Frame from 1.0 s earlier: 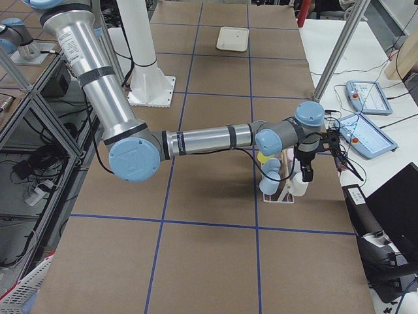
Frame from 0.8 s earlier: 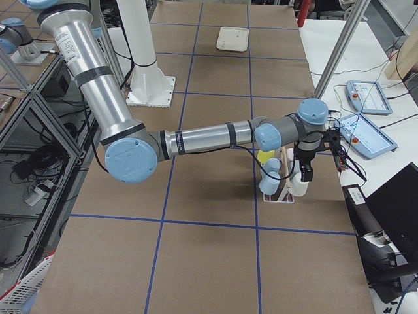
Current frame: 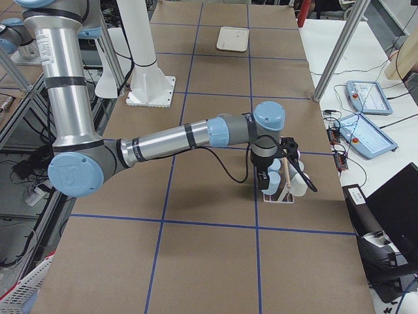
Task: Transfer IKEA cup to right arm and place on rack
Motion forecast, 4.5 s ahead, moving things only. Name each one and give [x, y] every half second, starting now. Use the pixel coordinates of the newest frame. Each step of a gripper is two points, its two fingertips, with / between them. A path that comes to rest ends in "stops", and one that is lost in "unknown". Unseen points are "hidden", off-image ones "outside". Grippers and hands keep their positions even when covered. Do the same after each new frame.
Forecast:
robot's right gripper: [257, 166]/[262, 187] [248, 168]/[251, 189] [241, 175]/[243, 196] [240, 178]/[241, 200] [236, 185]/[236, 207] stops

